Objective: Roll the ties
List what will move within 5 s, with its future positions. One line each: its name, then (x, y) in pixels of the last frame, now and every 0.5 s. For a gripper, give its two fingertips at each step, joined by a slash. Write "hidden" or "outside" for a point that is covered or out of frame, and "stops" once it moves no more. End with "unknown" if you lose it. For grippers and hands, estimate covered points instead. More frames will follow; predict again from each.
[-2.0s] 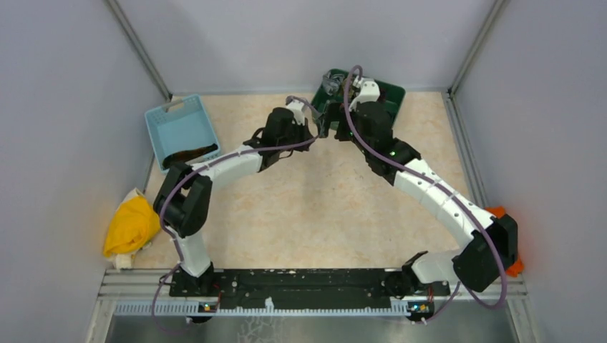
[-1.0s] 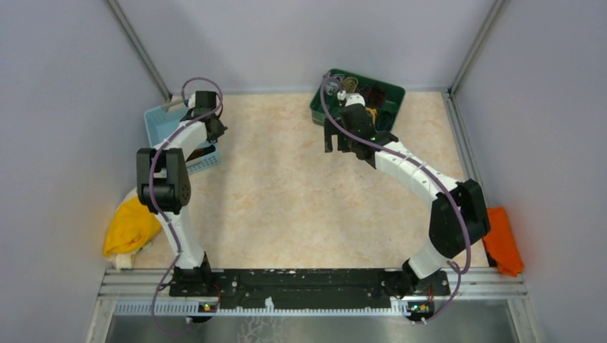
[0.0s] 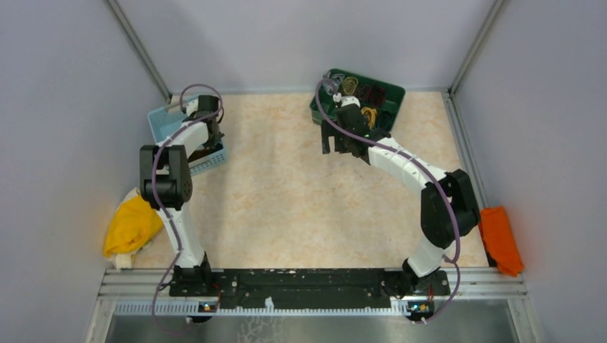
brown and green patterned tie: (199, 154) (212, 154) (225, 153) (225, 153) (224, 152) (222, 151) (226, 147) (246, 133) (280, 161) (297, 197) (320, 209)
light blue basket: (188, 135) (200, 136) (212, 137) stops
robot's left gripper: (211, 144)/(211, 144) (242, 135)/(242, 135) (225, 124)/(235, 118) (224, 155)/(236, 149) (233, 157)/(233, 157) (225, 144)/(225, 144) (222, 135)/(222, 135) (257, 116)/(257, 116) (260, 113)/(260, 113) (287, 140)/(287, 140) (361, 116)/(361, 116)
robot's right gripper: (326, 146)/(353, 143) (328, 145)/(355, 142) (326, 146)/(352, 143) (326, 145)/(353, 143) (327, 145)/(354, 143) (328, 144)/(355, 142) (327, 144)/(354, 143) (329, 151)/(356, 150) (338, 153)/(365, 154) (347, 161)/(374, 163) (396, 128)/(425, 142)

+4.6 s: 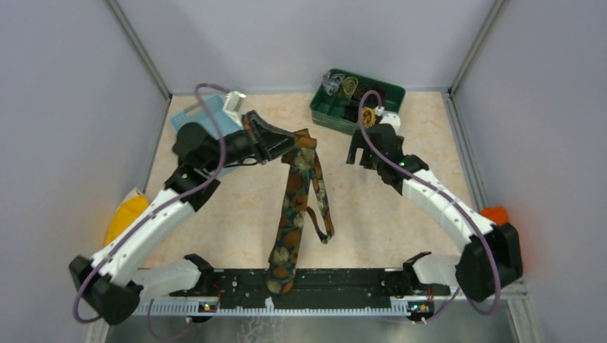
brown and green patterned tie: (299, 204) (326, 210) (352, 217) (350, 220) (347, 222) (344, 225) (343, 226) (343, 226) (343, 226) (347, 213) (352, 193)
robot's left gripper: (303, 138)/(303, 138) (368, 113)/(368, 113) (330, 200)/(330, 200) (303, 213)/(308, 216) (285, 202)/(285, 202) (269, 182)/(269, 182) (230, 171)/(230, 171) (251, 166)/(251, 166) (265, 161)/(265, 161) (268, 160)/(268, 160) (297, 162)/(298, 161)
robot's right gripper: (352, 153)/(381, 158) (398, 127)/(428, 142) (384, 135)/(415, 145) (356, 149)/(385, 154) (345, 154)/(363, 157) (362, 143)/(371, 146) (367, 139)/(378, 142) (368, 181)/(368, 181) (367, 214)/(367, 214) (368, 202)/(369, 203) (382, 174)/(383, 174)

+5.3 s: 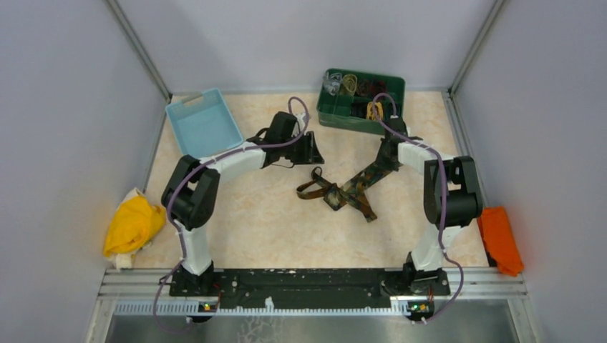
brown and green patterned tie: (351, 187) (351, 187) (344, 187) (336, 187) (327, 184) (323, 184) (326, 187) (329, 187) stops
robot's left gripper: (316, 162)/(323, 162) (316, 173)/(320, 173) (299, 177)/(299, 177) (262, 174)/(262, 174) (240, 174)/(240, 174) (232, 181)/(232, 181) (244, 191)/(248, 191) (264, 194)/(264, 194) (247, 198)/(252, 195) (252, 208)/(252, 207) (250, 222)/(250, 222)
robot's right gripper: (380, 170)/(380, 170) (378, 168)/(379, 168) (378, 168)/(378, 168) (381, 165)/(381, 165) (384, 163)/(385, 163) (385, 162)/(385, 162) (385, 162)/(385, 162) (386, 165)/(387, 166) (360, 156)/(368, 158) (336, 161)/(343, 161) (328, 178)/(331, 178)

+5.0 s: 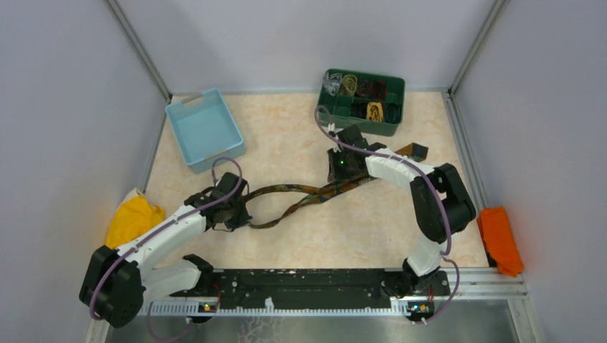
brown and green patterned tie: (332, 187) (334, 188) (339, 181) (344, 178) (345, 177) (345, 177) (351, 182) stops
robot's left gripper: (249, 223)/(249, 223) (245, 222)/(245, 222) (241, 209)/(241, 209) (232, 213)/(235, 212) (237, 193)/(237, 193) (239, 192)/(239, 192) (240, 193)/(240, 193) (245, 194)/(245, 194) (248, 191)/(248, 191) (296, 169)/(296, 169) (319, 184)/(319, 184)
robot's right gripper: (329, 180)/(331, 180) (338, 193)/(339, 193) (347, 184)/(348, 184) (348, 178)/(352, 179) (313, 150)/(313, 150) (293, 177)/(293, 176) (304, 206)/(304, 206) (313, 213)/(314, 212) (308, 199)/(308, 199) (343, 210)/(343, 210) (345, 206)/(345, 206)

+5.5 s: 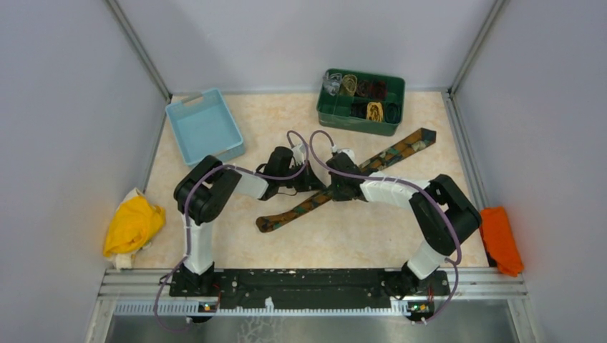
brown and green patterned tie: (352, 180) (352, 179) (353, 178) (353, 177) (353, 177) (361, 172) (373, 165) (377, 163) stops
robot's left gripper: (325, 187)/(325, 187) (315, 184)/(315, 184) (280, 163)/(280, 163) (248, 163)/(248, 163) (251, 165)/(251, 165) (259, 168)/(259, 168) (237, 167)/(237, 167) (220, 167)/(220, 167) (216, 171)/(216, 171) (217, 172)/(217, 172) (235, 171)/(235, 171)
robot's right gripper: (337, 196)/(338, 196) (346, 188)/(346, 188) (358, 184)/(358, 184) (343, 180)/(343, 180) (337, 178)/(337, 178) (361, 167)/(362, 167) (324, 167)/(332, 166) (283, 195)/(299, 185) (281, 201)/(293, 193) (284, 206)/(289, 203) (279, 207)/(282, 205)

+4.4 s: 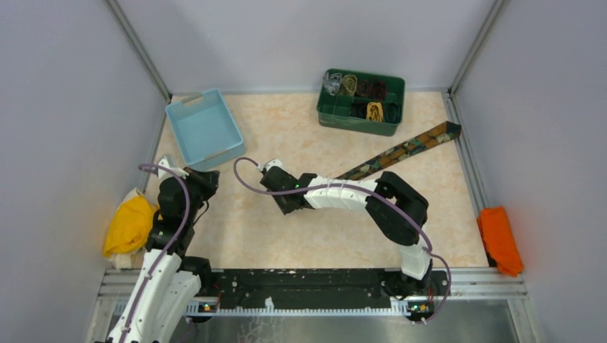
robot's left gripper: (216, 171)/(216, 171) (232, 172)/(232, 172) (260, 174)/(260, 174) (292, 187)/(292, 187) (305, 191)/(305, 191) (309, 198)/(309, 198) (310, 199)/(310, 199) (304, 186)/(304, 186) (293, 193)/(293, 193) (291, 185)/(291, 185) (245, 167)/(245, 167)
robot's right gripper: (285, 207)/(290, 203) (277, 208)/(280, 207) (292, 201)/(294, 201) (302, 193)/(304, 193) (310, 198)/(312, 198) (313, 198)/(317, 198) (317, 193)/(322, 192) (316, 210)/(317, 210) (311, 211)/(311, 211) (306, 209)/(307, 209) (299, 207)/(308, 202)

